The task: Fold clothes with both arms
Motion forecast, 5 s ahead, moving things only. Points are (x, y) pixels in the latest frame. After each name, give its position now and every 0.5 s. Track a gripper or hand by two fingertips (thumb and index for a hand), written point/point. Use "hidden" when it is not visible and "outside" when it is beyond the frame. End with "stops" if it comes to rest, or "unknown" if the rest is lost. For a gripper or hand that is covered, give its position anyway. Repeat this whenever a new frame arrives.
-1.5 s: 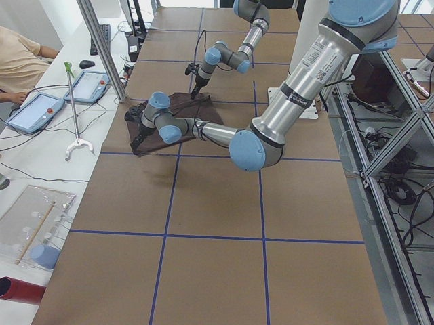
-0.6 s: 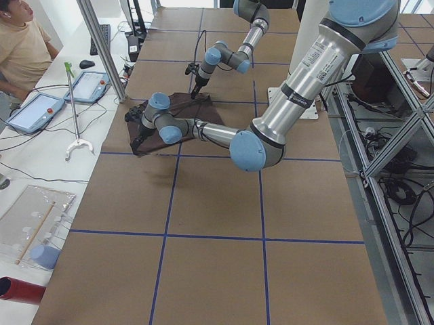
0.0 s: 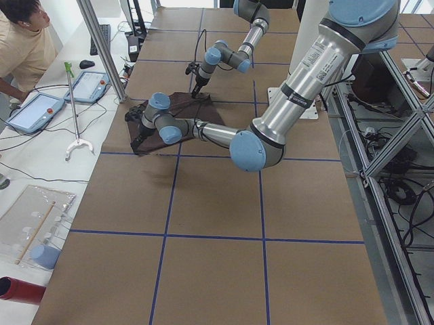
dark brown T-shirt: (174, 121) (178, 118) (182, 114) (188, 111) (195, 107) (202, 103) (206, 101) stops
human hand on the right: (28, 93)/(25, 100) (48, 80)/(46, 82) (67, 67)/(68, 63) (83, 57)/(85, 51) (85, 60)/(89, 56) (88, 64)/(92, 61) (89, 66)/(94, 64) stops
robot's left gripper: (134, 149)/(144, 139) (134, 150)/(144, 139) (134, 149)/(144, 138) (143, 140)/(152, 129) (155, 132)/(162, 120) (158, 131)/(165, 118) (164, 128)/(171, 115) (165, 129)/(172, 116) stops
robot's right gripper: (193, 98)/(196, 93) (194, 96)/(196, 93) (195, 94)/(195, 94) (208, 88)/(208, 88) (226, 87)/(226, 87) (234, 84)/(234, 83) (242, 83)/(242, 74) (247, 89)/(245, 79) (247, 90)/(246, 83) (246, 89)/(246, 88) (243, 87)/(243, 87)

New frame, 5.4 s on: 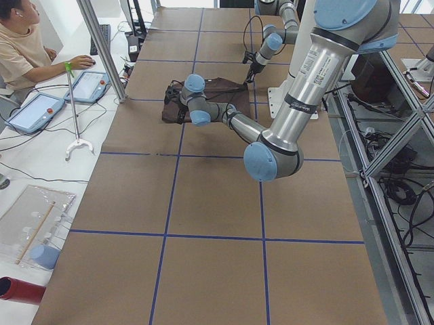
robot's left gripper: (178, 122)/(182, 108) (182, 121)/(185, 107) (184, 121)/(187, 106) (214, 121)/(215, 106) (244, 122)/(241, 111) (250, 120)/(248, 113) (251, 121)/(248, 113) (251, 120)/(248, 113) (249, 116)/(249, 116) (249, 114)/(249, 113) (249, 112)/(249, 112)
robot's right gripper: (244, 85)/(244, 85) (249, 85)/(250, 85) (249, 83)/(251, 78) (246, 77)/(249, 72) (244, 75)/(247, 71) (243, 75)/(246, 71) (243, 75)/(246, 71) (243, 75)/(246, 71) (243, 75)/(246, 71) (241, 78)/(244, 73) (237, 84)/(240, 79)

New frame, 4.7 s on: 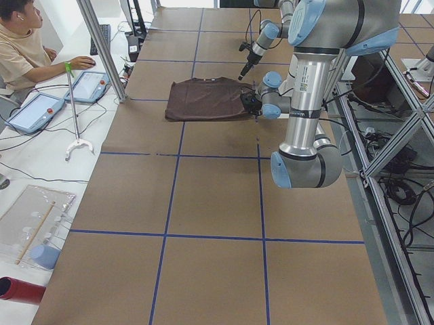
human hand on the right: (89, 67)/(96, 64) (89, 66)/(95, 64) (89, 66)/(95, 63) (89, 65)/(94, 62) (59, 49)/(59, 45) (28, 32)/(23, 27) (10, 23)/(3, 18) stops
robot's left gripper: (249, 112)/(249, 112) (249, 111)/(249, 111) (249, 111)/(249, 111) (249, 112)/(249, 111) (249, 111)/(249, 111) (249, 111)/(249, 111) (250, 110)/(250, 110) (256, 93)/(256, 93) (259, 87)/(259, 87) (230, 92)/(230, 92) (205, 104)/(205, 104)
robot's right gripper: (239, 81)/(243, 76) (236, 85)/(240, 80) (237, 86)/(240, 81) (237, 87)/(241, 82) (238, 87)/(241, 83) (239, 86)/(240, 85) (239, 85)/(239, 84) (244, 72)/(244, 72) (247, 65)/(248, 64) (227, 68)/(228, 68) (208, 76)/(209, 76)

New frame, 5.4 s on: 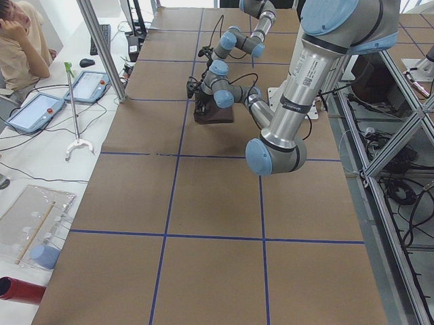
robot's left gripper: (196, 113)/(196, 112) (199, 115)/(200, 104) (200, 117)/(201, 104) (206, 121)/(207, 109) (212, 124)/(213, 112) (199, 122)/(200, 110) (175, 128)/(176, 117) (159, 128)/(163, 117) (156, 130)/(162, 118) stops
robot's right gripper: (203, 82)/(203, 82) (203, 85)/(207, 81) (210, 91)/(214, 82) (204, 86)/(207, 77) (202, 83)/(205, 75) (202, 83)/(205, 74) (203, 82)/(206, 73) (208, 87)/(211, 78) (207, 95)/(209, 85) (206, 101)/(206, 89) (206, 101)/(205, 90)

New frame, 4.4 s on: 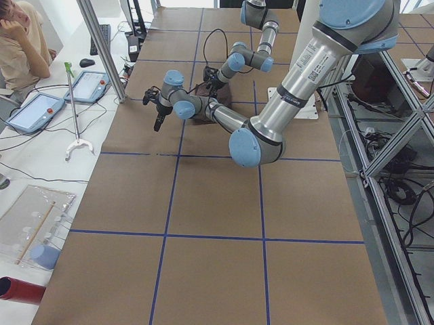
human hand on the right: (9, 26)/(1, 21) (9, 26)/(1, 21) (9, 26)/(1, 21) (9, 26)/(1, 21) (9, 26)/(2, 21) (10, 25)/(2, 20) (10, 23)/(3, 17) (11, 20)/(9, 11) (12, 19)/(14, 10) (14, 20)/(15, 12) (16, 21)/(16, 13)
robot's left gripper: (156, 131)/(162, 119) (158, 132)/(163, 120) (158, 132)/(163, 120) (158, 133)/(163, 121) (159, 134)/(164, 122) (162, 129)/(167, 116) (173, 126)/(180, 114) (166, 145)/(178, 133) (172, 199)/(185, 182) (209, 245)/(213, 221) (214, 239)/(216, 215)
robot's right gripper: (206, 100)/(207, 89) (206, 101)/(205, 90) (202, 97)/(201, 91) (191, 89)/(191, 86) (182, 90)/(181, 80) (181, 86)/(180, 75) (181, 59)/(181, 51) (195, 26)/(193, 18) (217, 10)/(215, 4) (225, 9)/(224, 3) (226, 9)/(224, 3)

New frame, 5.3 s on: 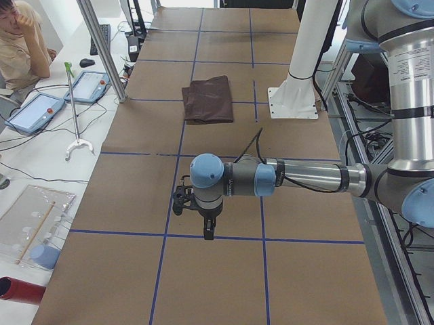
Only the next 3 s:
human hand on the right: (17, 22)/(16, 14) (30, 22)/(32, 17) (43, 24)/(48, 21) (66, 43)/(71, 39) (87, 61)/(92, 55) (89, 65)/(94, 62) (89, 65)/(94, 62)
human hand on the left: (52, 55)/(54, 58) (52, 55)/(54, 58) (52, 55)/(54, 58) (52, 55)/(54, 58) (52, 55)/(54, 58) (52, 54)/(55, 58) (83, 34)/(88, 31)

